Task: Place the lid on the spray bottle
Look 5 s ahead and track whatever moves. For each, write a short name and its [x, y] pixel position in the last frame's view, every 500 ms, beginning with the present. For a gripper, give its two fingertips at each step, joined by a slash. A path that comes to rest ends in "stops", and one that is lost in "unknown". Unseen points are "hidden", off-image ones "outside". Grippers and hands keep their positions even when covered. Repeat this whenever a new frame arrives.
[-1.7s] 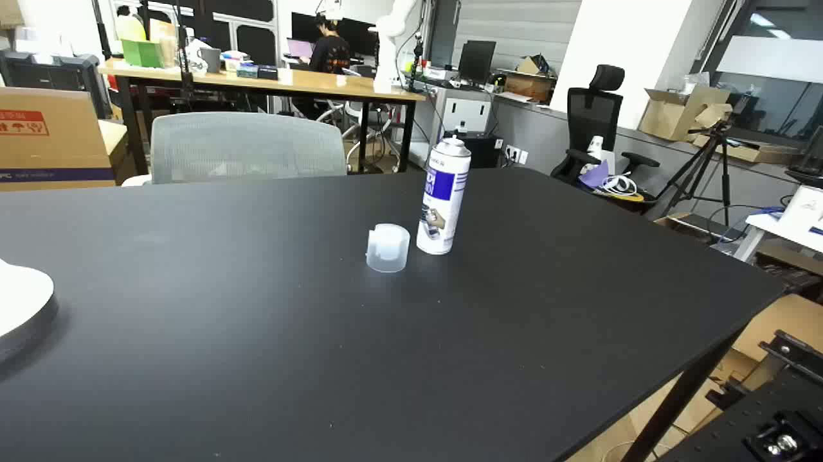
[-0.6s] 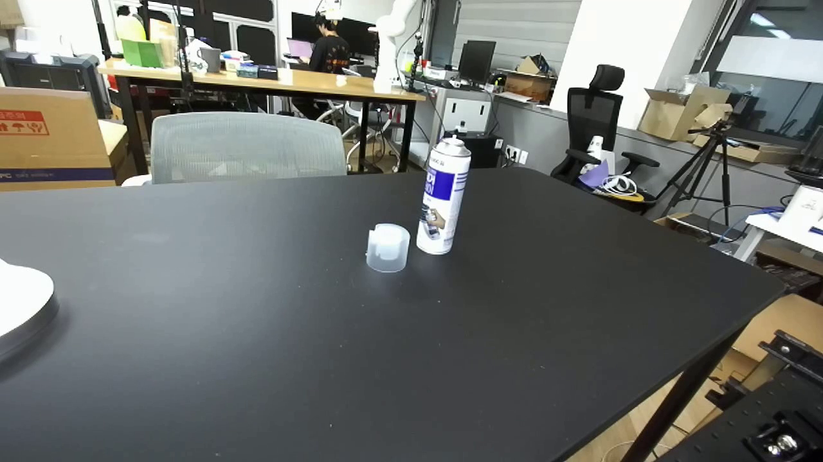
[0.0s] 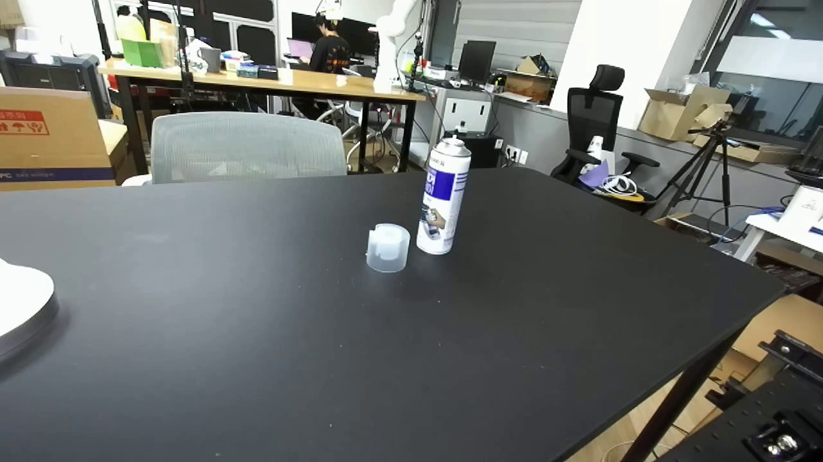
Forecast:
gripper: outside [529, 15]/outside [477, 80]/[412, 68] [470, 90]/[405, 81] [453, 147]/[390, 143] [433, 173]/[375, 169] [405, 175]/[345, 171] [402, 177]/[342, 176] [409, 180]/[348, 181] [401, 205]/[336, 204] [391, 219]/[334, 204]

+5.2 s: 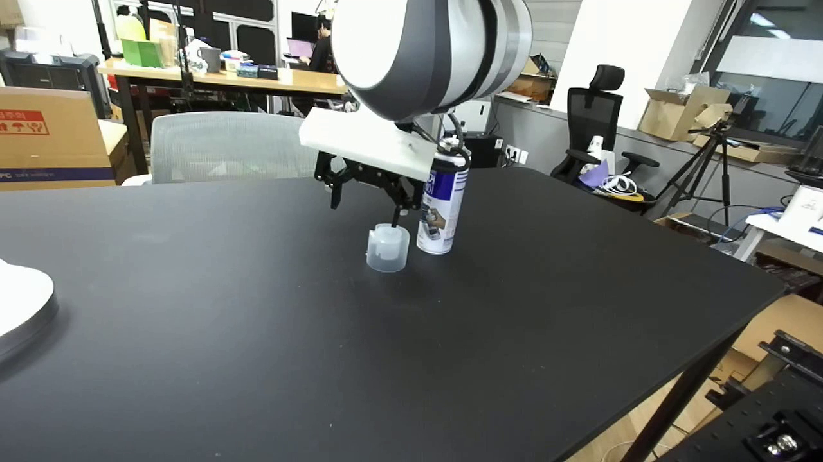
gripper: [392, 222]/[338, 206] [394, 220]/[339, 201] [397, 230]/[337, 209] [396, 232]/[336, 211] [405, 236]/[348, 213] [406, 237]/[354, 214] [396, 237]/[356, 219] [379, 233]/[364, 226] [387, 238]/[352, 223] [391, 236]/[338, 213] [410, 242]/[353, 218]

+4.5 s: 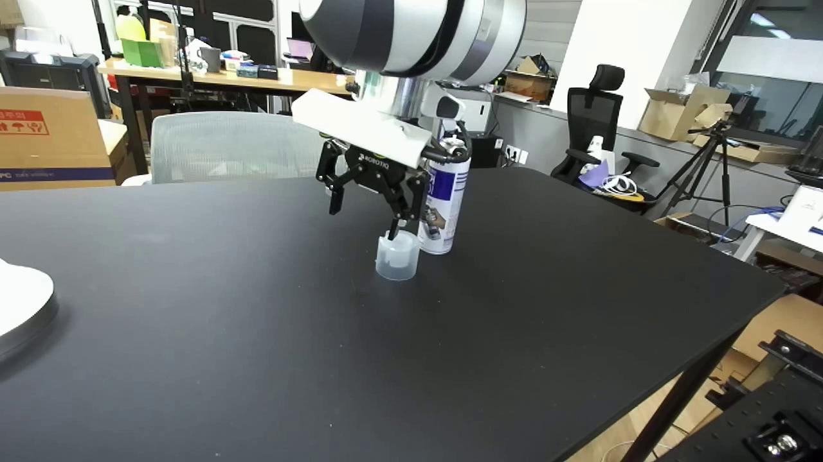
translucent plastic lid: [397, 255] [397, 255] [397, 255] [397, 255] [395, 255] [393, 246] [392, 205] [391, 164] [411, 124] [434, 95] [446, 104]
gripper: [391, 236]/[337, 213] [412, 243]/[355, 219] [434, 242]/[380, 218] [427, 246]/[373, 222] [428, 254]/[374, 231] [411, 254]/[377, 239] [405, 232]/[370, 218] [409, 167]/[372, 152] [425, 120]/[385, 103] [458, 94]/[422, 75] [462, 96]/[427, 77]

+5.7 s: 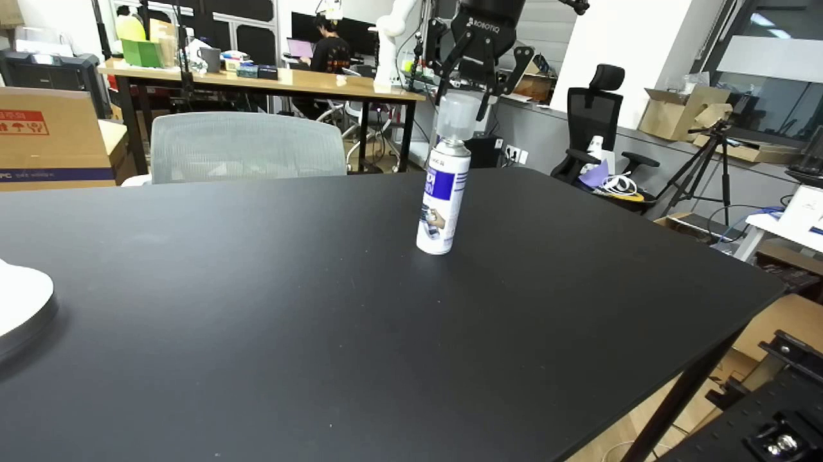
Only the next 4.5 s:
translucent plastic lid: [458, 116] [454, 130] [450, 132] [447, 131] [447, 127] [446, 124] [446, 126] [444, 131] stops
gripper: [477, 118]/[442, 105] [474, 129]/[438, 117] [469, 134]/[434, 120] [467, 132]/[433, 118] [467, 129]/[433, 115] [465, 124]/[432, 110] [466, 126]/[432, 112] [464, 132]/[431, 118] [472, 126]/[421, 105] [461, 102]/[410, 77]

